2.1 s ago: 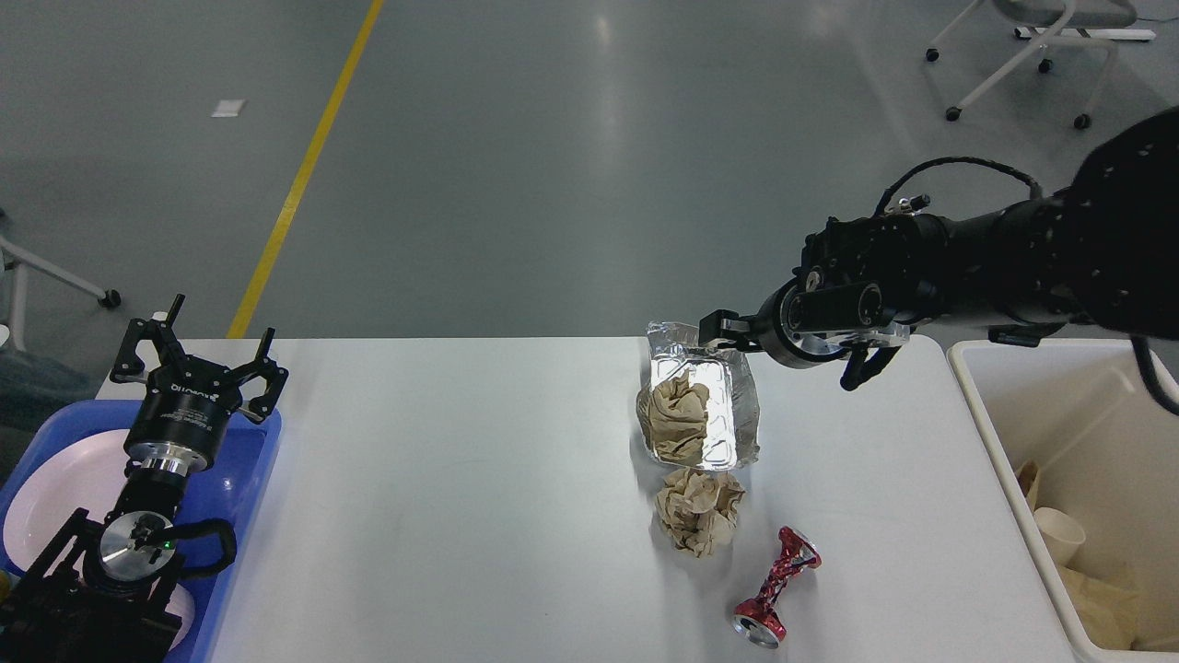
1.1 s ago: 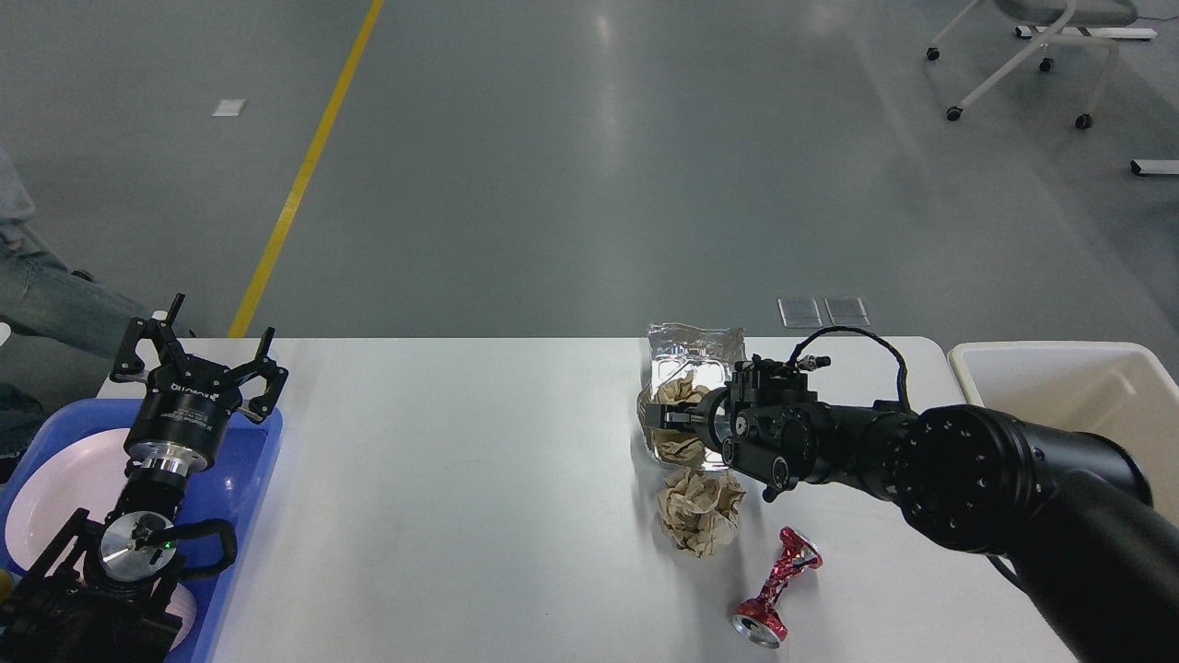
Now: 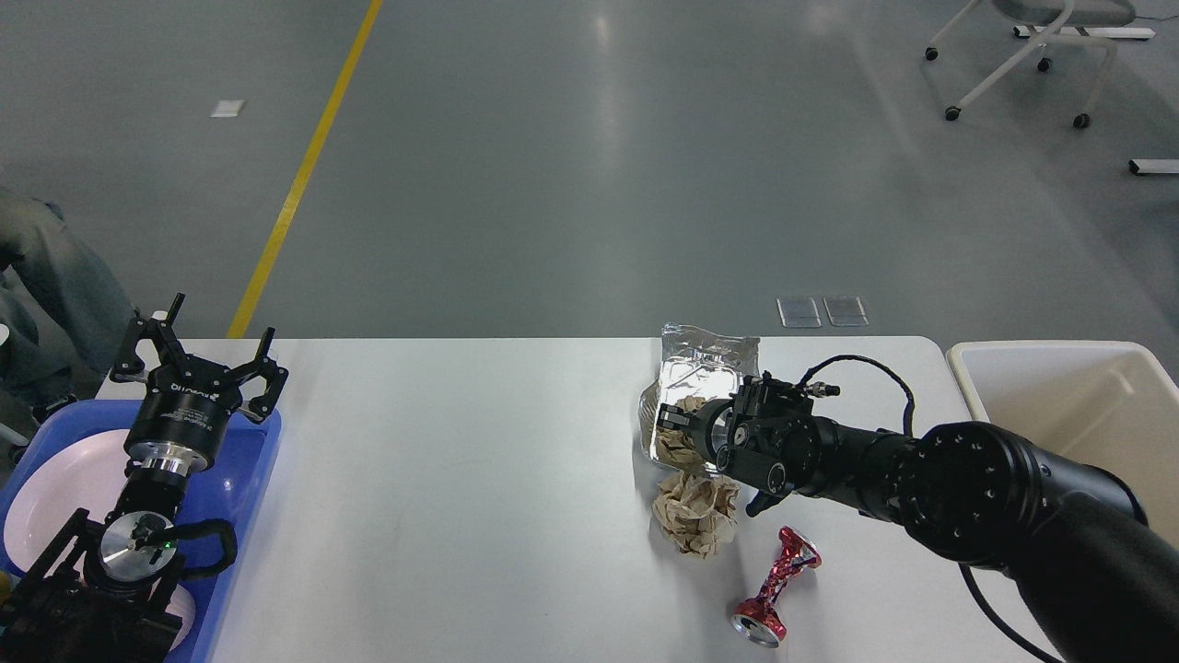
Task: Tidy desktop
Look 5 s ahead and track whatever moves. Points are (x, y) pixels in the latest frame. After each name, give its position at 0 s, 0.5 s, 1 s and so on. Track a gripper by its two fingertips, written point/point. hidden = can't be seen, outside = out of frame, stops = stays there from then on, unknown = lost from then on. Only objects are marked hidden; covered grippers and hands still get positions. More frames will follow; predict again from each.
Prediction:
crumpled brown paper ball: (685, 431) (711, 409) (778, 389) (881, 432) (1015, 468) (1125, 509) (1128, 531) (1131, 551) hidden hidden hidden
robot's right gripper: (690, 421)/(690, 421) (719, 387)/(719, 387) (779, 366)/(779, 366) (857, 387)/(857, 387) (1069, 426)/(1069, 426) (1140, 489)/(1140, 489) (1127, 542)/(1127, 542) (1102, 523)/(1177, 577) (1115, 505)/outside (1075, 461)/(1159, 498) (938, 351)/(1032, 354)

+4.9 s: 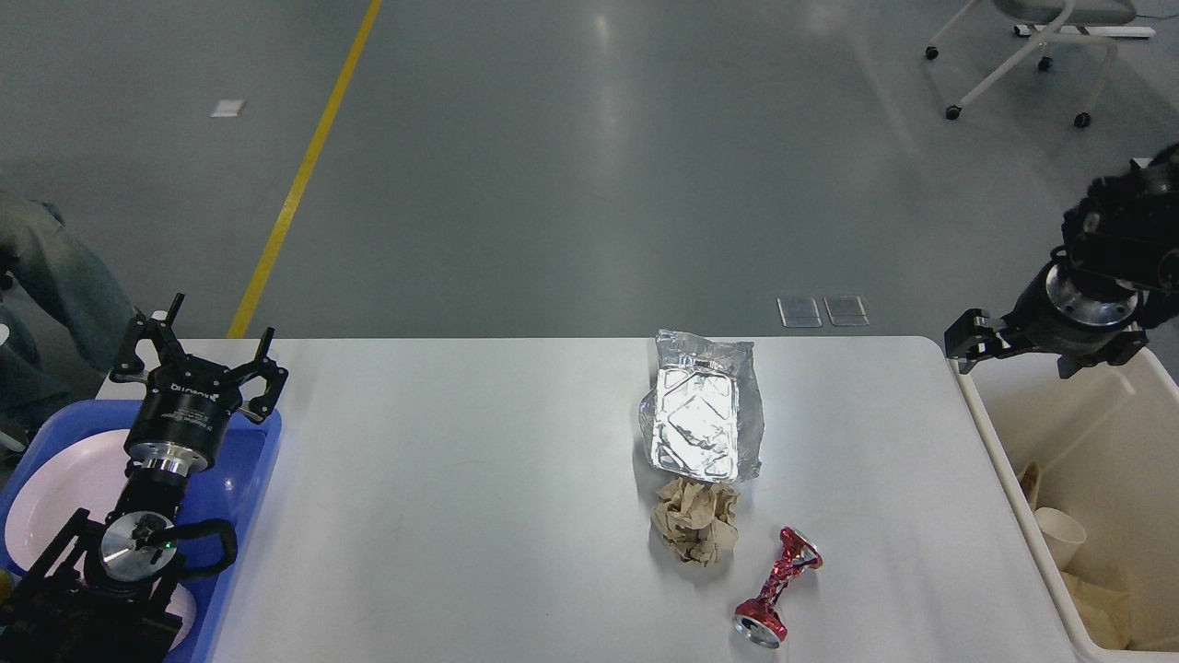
crumpled brown paper ball: (695, 518) (695, 518) (695, 518) (695, 518) (695, 518) (691, 521) (687, 529) (687, 535) (709, 517) (719, 512) (720, 512)
robot's right gripper: (960, 361)/(1053, 363) (849, 323)/(960, 328) (799, 302)/(919, 311) (730, 388)/(821, 392) (663, 494)/(738, 499) (655, 513)/(718, 521) (689, 531)/(689, 531) (693, 535)/(693, 535) (730, 467)/(730, 467) (749, 440)/(749, 440) (751, 359)/(814, 361)

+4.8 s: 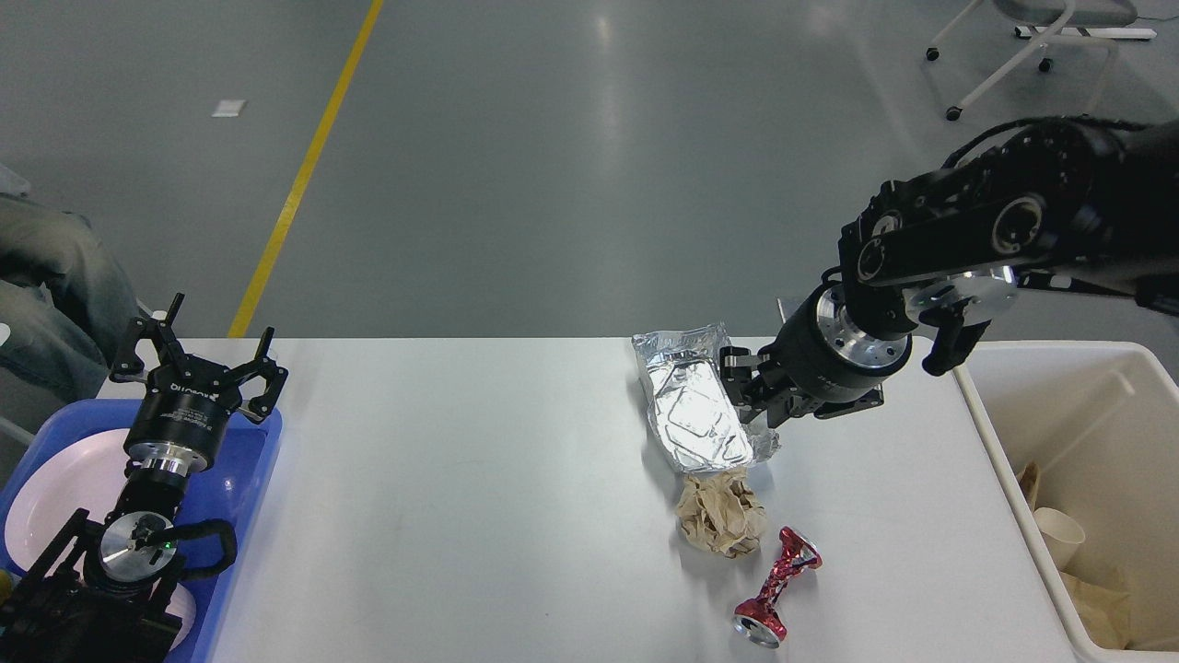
crumpled brown paper ball: (720, 512) (720, 512) (721, 513) (723, 515) (725, 517) (728, 523) (728, 527) (739, 532) (792, 485) (871, 430) (982, 425)
robot's right gripper: (761, 393)/(761, 393) (759, 250)/(879, 252) (752, 307)/(863, 311) (715, 442)/(796, 451) (669, 492)/(740, 498) (694, 505)/(726, 506) (711, 510)/(711, 510) (713, 512)/(713, 512) (762, 445)/(762, 445) (854, 377)/(854, 377) (938, 374)/(938, 374)

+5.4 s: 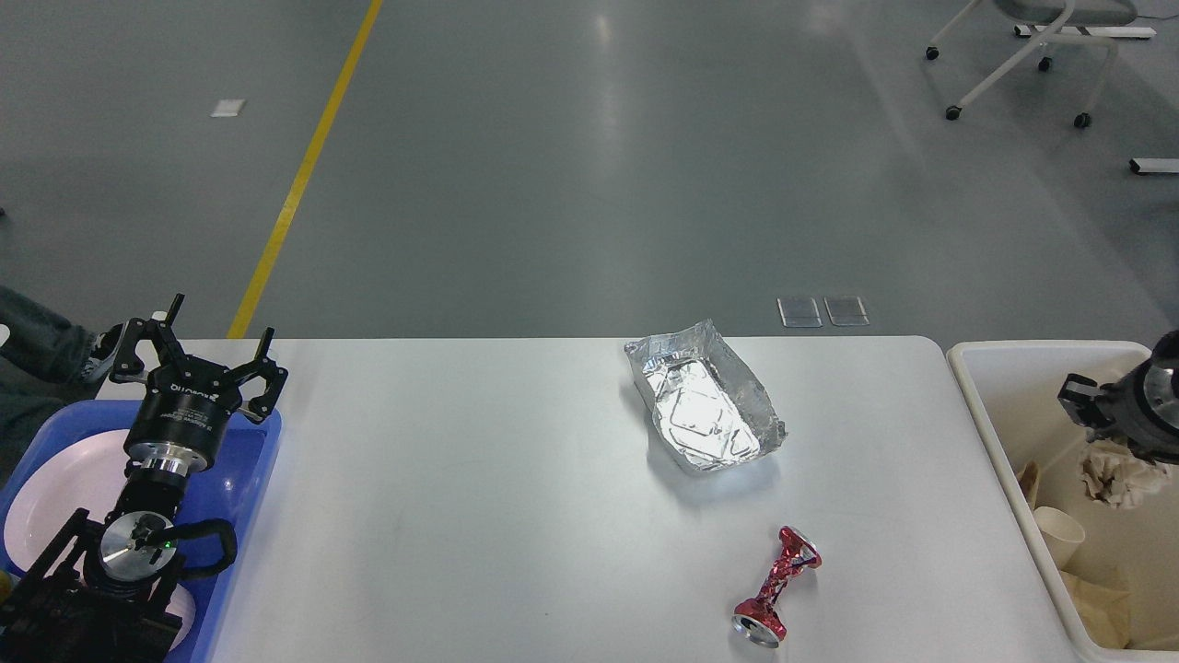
crumpled brown paper ball: (1124, 471) (1135, 538) (1133, 547) (1137, 546) (1110, 605) stops
robot's right gripper: (1098, 431)/(1098, 431) (1133, 517)/(1133, 517) (1116, 546)/(1126, 552) (1103, 501)/outside (1070, 485)/(1146, 531) (998, 403)/(1084, 426) (864, 380)/(962, 374) (800, 383)/(908, 378) (797, 380)/(903, 376) (765, 435)/(850, 450) (737, 459)/(797, 501)

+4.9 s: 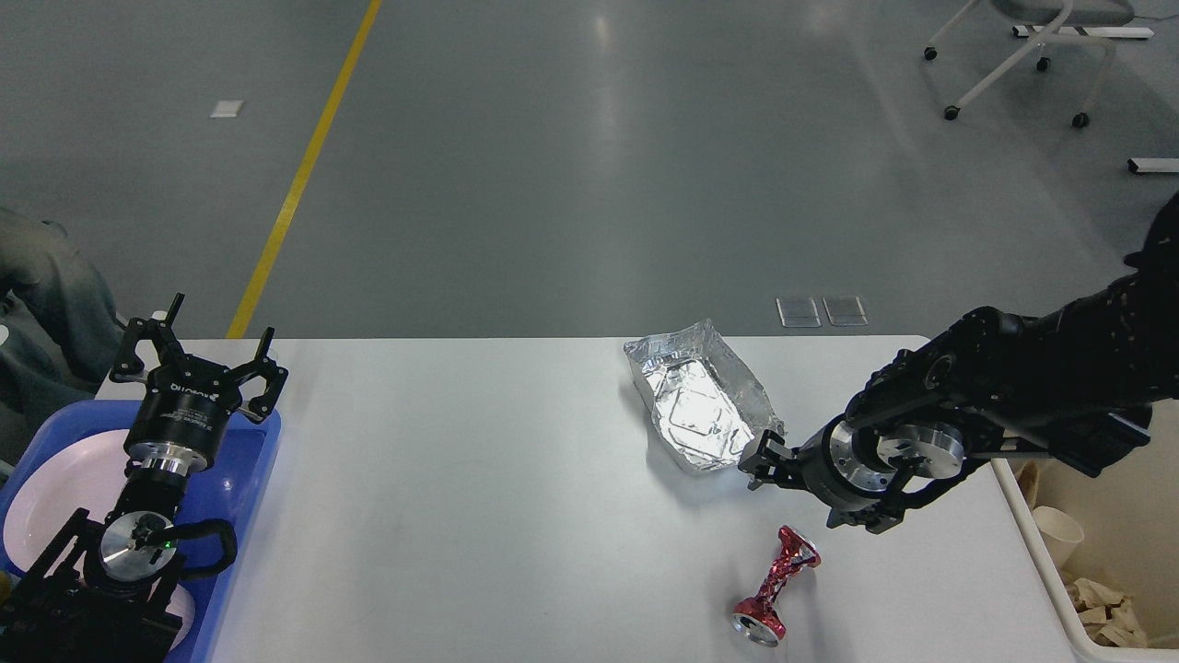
aluminium foil tray: (704, 396) (700, 396) (702, 396) (698, 398) (687, 400) (699, 382) (745, 379) (848, 412) (1090, 430) (1127, 464) (1115, 509)
robot's right gripper: (750, 475)/(816, 510) (719, 428)/(762, 484) (739, 448)/(759, 478) (750, 457)/(750, 457) (744, 455)/(744, 455) (779, 420)/(779, 420) (866, 373)/(866, 373) (958, 386)/(958, 386) outside outside outside

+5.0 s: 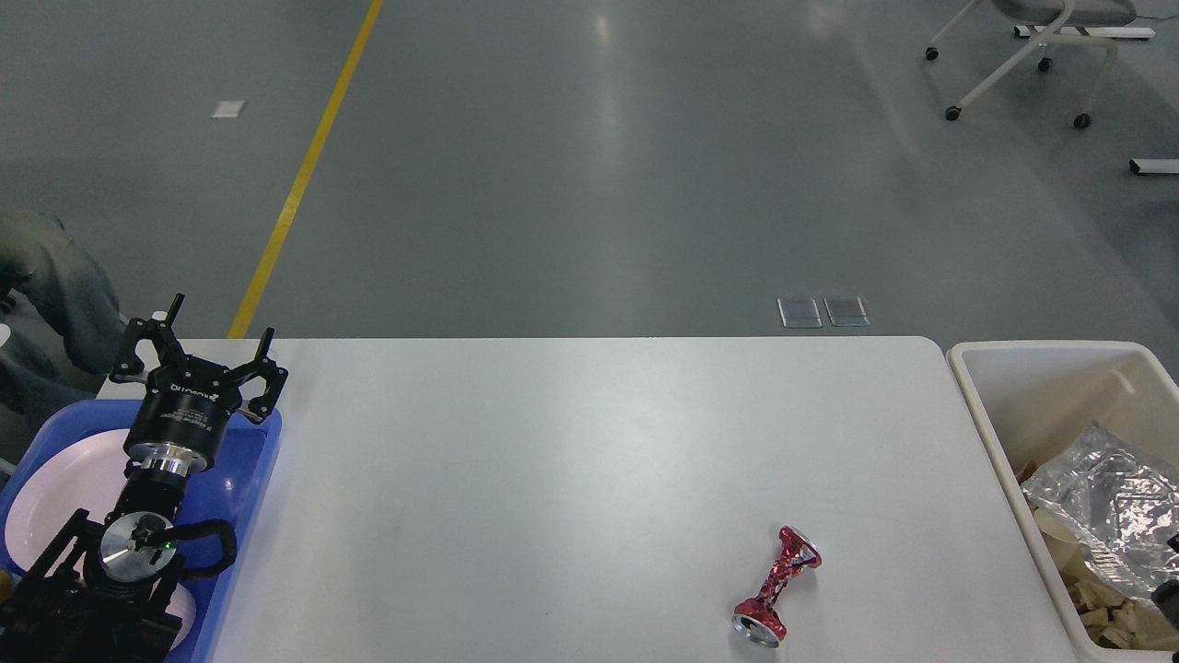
aluminium foil tray: (1116, 508) (1102, 523) (1101, 527) (1095, 516) stops
robot's right gripper: outside (1176, 580)/(1177, 581) (1166, 543)/outside (1092, 459)/(1177, 498) (966, 376)/(1061, 382) (886, 359)/(1000, 361) (873, 382)/(986, 386) (874, 369)/(980, 387) (818, 495)/(898, 520) (743, 540)/(809, 578) (768, 543)/(809, 574)

